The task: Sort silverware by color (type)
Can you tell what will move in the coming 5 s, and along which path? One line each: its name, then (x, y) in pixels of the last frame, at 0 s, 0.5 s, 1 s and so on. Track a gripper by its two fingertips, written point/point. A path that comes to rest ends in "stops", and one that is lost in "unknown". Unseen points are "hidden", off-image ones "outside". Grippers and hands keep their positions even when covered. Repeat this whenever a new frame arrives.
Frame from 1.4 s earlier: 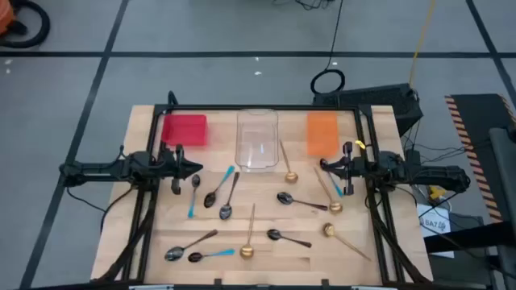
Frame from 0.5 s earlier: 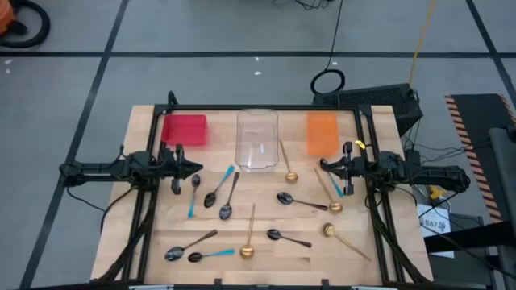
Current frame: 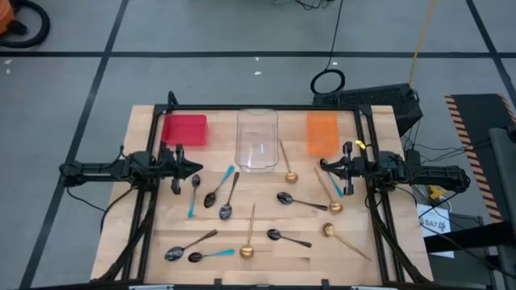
robot's left gripper: (204, 167)/(204, 168) (204, 167)/(204, 168) (200, 159)/(200, 159) (199, 155)/(198, 156) (197, 155)/(197, 155) (204, 154)/(204, 154) (197, 158)/(198, 158) (195, 182)/(196, 182) (193, 192)/(193, 192) stops
robot's right gripper: (323, 167)/(323, 167) (324, 167)/(324, 166) (325, 161)/(325, 160) (329, 149)/(329, 149) (331, 147)/(331, 146) (337, 128)/(337, 127) (333, 124)/(334, 123) stops

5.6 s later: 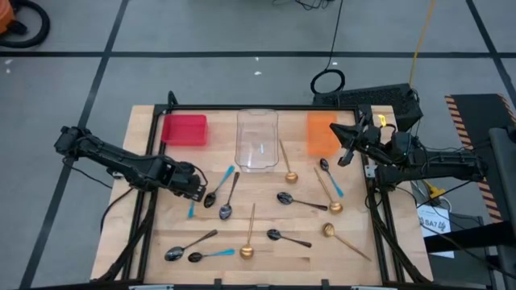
blue-handled spoon: (193, 195) (193, 195) (193, 195) (193, 195) (193, 196) (193, 185) (193, 170) (190, 151) hidden (181, 120) (180, 121)
robot's left gripper: (190, 192)/(194, 194) (188, 189)/(194, 192) (189, 190)/(196, 194) (188, 190)/(195, 193) (193, 192)/(195, 193) (194, 190)/(194, 190) (199, 173)/(199, 173) (195, 149)/(195, 149) (190, 132)/(190, 133) (185, 120)/(185, 121) (184, 121)/(184, 122)
robot's right gripper: (330, 125)/(330, 124) (330, 125)/(330, 124) (330, 125)/(330, 124) (330, 125)/(330, 124) (330, 125)/(330, 124) (330, 125)/(330, 124) (327, 128)/(328, 127) (324, 134)/(324, 133) stops

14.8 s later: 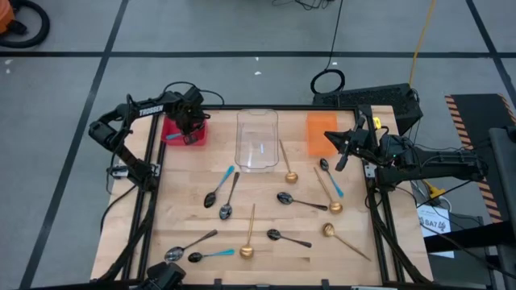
robot's left gripper: (189, 131)/(189, 132) (188, 127)/(190, 132) (208, 110)/(210, 115) (229, 131)/(230, 137) (240, 149)/(240, 156) (242, 154)/(242, 161) (239, 148)/(240, 155) (236, 144)/(236, 150) (233, 148)/(233, 154) (232, 159)/(232, 165) (232, 160)/(232, 166)
robot's right gripper: (324, 133)/(324, 133) (324, 133)/(324, 132) (319, 138)/(319, 137) (310, 147)/(310, 147) (305, 154)/(305, 154) (305, 156)/(305, 156) (307, 171)/(307, 171) (328, 202)/(328, 202) (326, 209)/(326, 209) (341, 230)/(341, 230) (339, 244)/(339, 244)

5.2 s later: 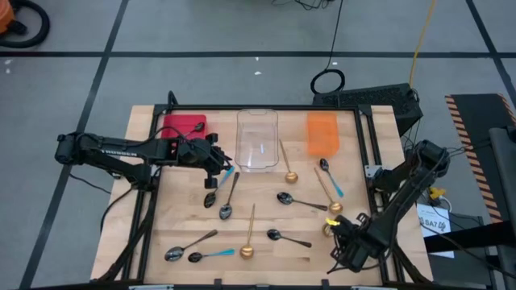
gold spoon: (343, 240) (343, 240) (343, 240) (343, 240) (343, 241) (342, 242) (336, 235) (316, 205) (295, 166) (278, 137) (268, 119)
robot's left gripper: (232, 160)/(232, 166) (233, 160)/(233, 166) (233, 160)/(233, 166) (233, 162)/(233, 168) (233, 162)/(233, 168) (233, 162)/(233, 168) (233, 162)/(233, 168) (228, 150)/(228, 156) (213, 136)/(214, 142) (210, 138)/(211, 144) (208, 138)/(209, 144)
robot's right gripper: (345, 240)/(345, 240) (341, 246)/(341, 246) (340, 248)/(344, 238) (341, 246)/(343, 236) (337, 245)/(340, 240) (338, 242)/(338, 242) (332, 236)/(333, 236) (313, 205)/(313, 205) (294, 163)/(294, 162) (274, 127)/(274, 127) (259, 117)/(259, 117)

